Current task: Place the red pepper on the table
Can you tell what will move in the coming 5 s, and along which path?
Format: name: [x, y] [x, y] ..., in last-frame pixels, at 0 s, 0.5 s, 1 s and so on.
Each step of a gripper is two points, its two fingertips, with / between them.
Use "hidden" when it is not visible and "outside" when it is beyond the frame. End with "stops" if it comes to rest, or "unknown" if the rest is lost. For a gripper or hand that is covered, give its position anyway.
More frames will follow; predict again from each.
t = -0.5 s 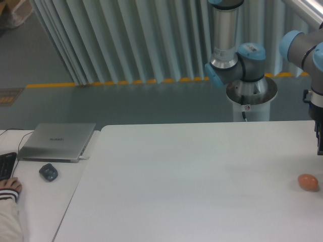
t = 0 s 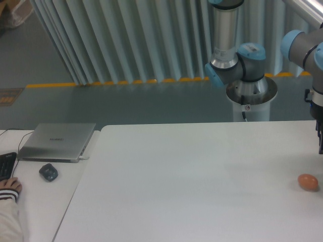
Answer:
gripper: outside/[320, 131] outside outside outside outside outside outside outside outside outside outside

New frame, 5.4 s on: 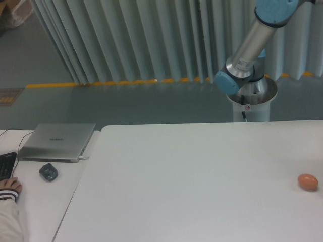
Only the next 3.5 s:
red bell pepper: hidden hidden [320, 141] [310, 150] [292, 175] [294, 195] [309, 207] [309, 207]
gripper: outside outside outside [311, 157]/[303, 153] [299, 178]/[291, 174] [292, 191]/[281, 186] [300, 191]/[273, 179] [312, 176]/[291, 159]

